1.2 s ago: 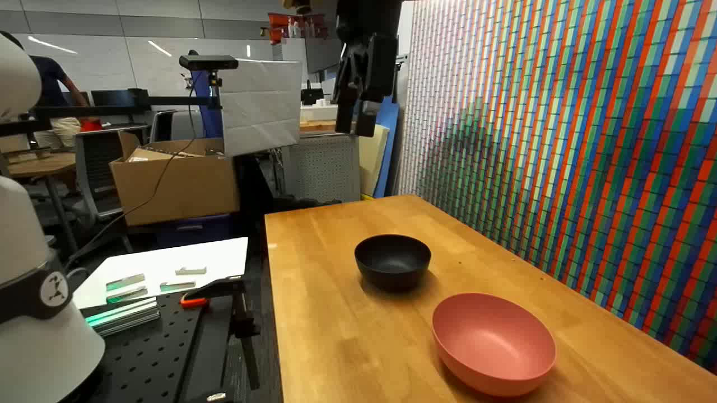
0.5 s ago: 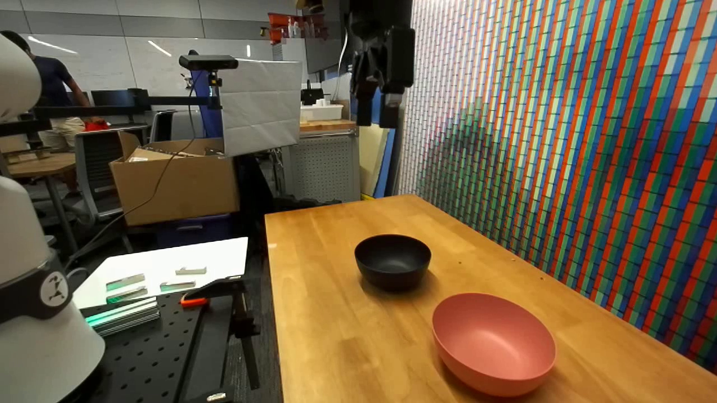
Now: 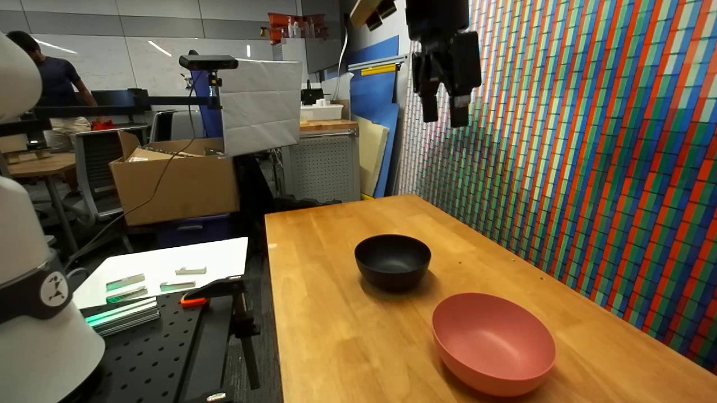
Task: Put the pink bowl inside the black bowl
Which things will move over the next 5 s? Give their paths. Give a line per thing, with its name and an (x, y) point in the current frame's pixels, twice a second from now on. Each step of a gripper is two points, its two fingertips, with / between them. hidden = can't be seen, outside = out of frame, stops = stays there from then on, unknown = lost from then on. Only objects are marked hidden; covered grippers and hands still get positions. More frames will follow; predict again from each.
pink bowl: (493, 344) (493, 344) (493, 344) (493, 344) (494, 344) (507, 346) (502, 319) (477, 270) (412, 216) (371, 207) (376, 216)
gripper: (460, 127)/(432, 123) (466, 206)/(443, 191) (474, 280)/(452, 259) (472, 303)/(450, 282) (477, 311)/(466, 300) (478, 311)/(477, 310) (499, 324)/(497, 322) (447, 244)/(446, 243) (379, 191)/(377, 190) (348, 190)/(347, 189) (356, 198)/(354, 197)

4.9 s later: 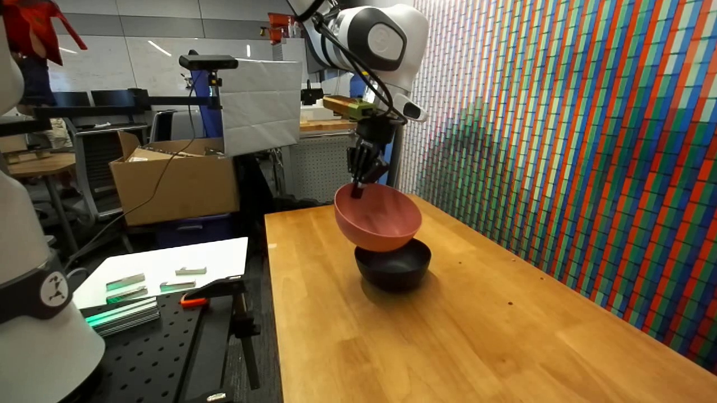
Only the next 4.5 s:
pink bowl: (378, 217) (367, 206) (398, 196) (406, 201) (406, 209) (397, 233) (394, 252) stops
gripper: (356, 198)/(355, 197) (345, 192)/(344, 192) (376, 183)/(374, 183) (387, 185)/(386, 185) (385, 195)/(384, 194) (381, 201)/(379, 200) (384, 204)/(371, 197) (398, 202)/(380, 191) (437, 160)/(416, 153) (462, 79)/(437, 84)

